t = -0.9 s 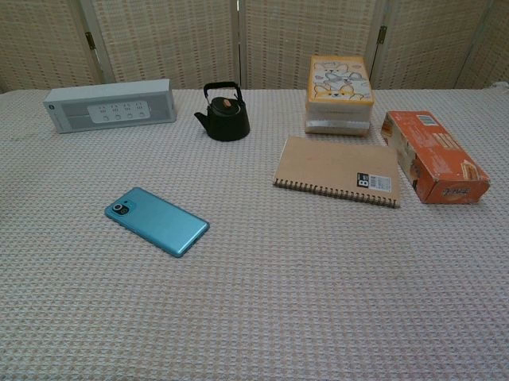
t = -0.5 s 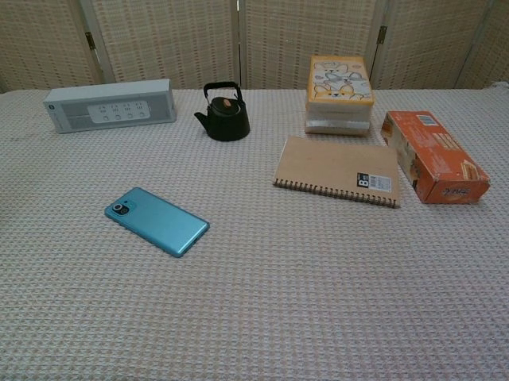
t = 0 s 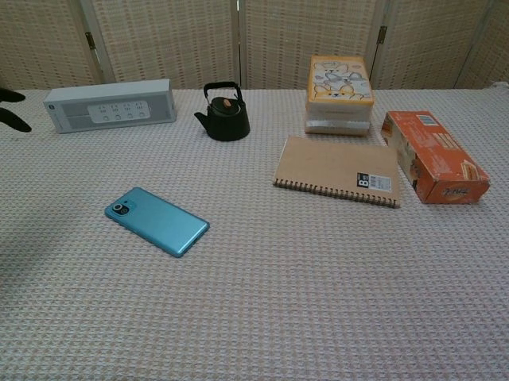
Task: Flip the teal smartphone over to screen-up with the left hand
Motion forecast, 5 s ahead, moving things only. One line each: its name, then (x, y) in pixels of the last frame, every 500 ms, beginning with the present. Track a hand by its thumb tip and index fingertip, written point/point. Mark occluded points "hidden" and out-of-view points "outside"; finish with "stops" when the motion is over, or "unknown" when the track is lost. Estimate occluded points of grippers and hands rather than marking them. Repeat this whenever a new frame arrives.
teal smartphone: (157, 221) (157, 221) (157, 221) (157, 221) (157, 220) (158, 220) (161, 219) (184, 212) (196, 200) (172, 186) (168, 177)
left robot hand: (0, 202)/(30, 129) (84, 231)/(149, 170) (133, 243)/(198, 193) (155, 249)/(210, 208) (163, 250)/(211, 215) (165, 251)/(210, 217) (171, 248)/(212, 214) (194, 230)/(232, 190) (205, 204)/(239, 162) (180, 178)/(209, 142) (168, 159)/(193, 125)

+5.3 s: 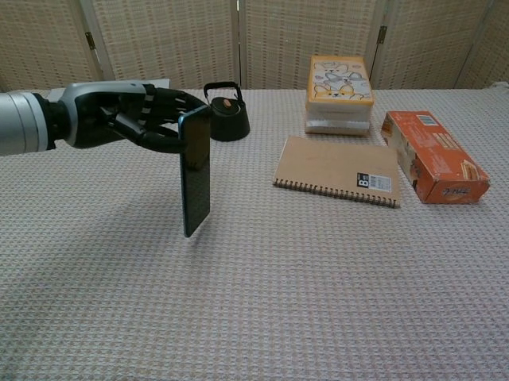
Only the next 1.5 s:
teal smartphone: (196, 172) (219, 182) (205, 195) (186, 223)
left robot hand: (187, 147)/(209, 111) (210, 156)/(227, 119) (187, 161)/(203, 120) (156, 156)/(177, 106)

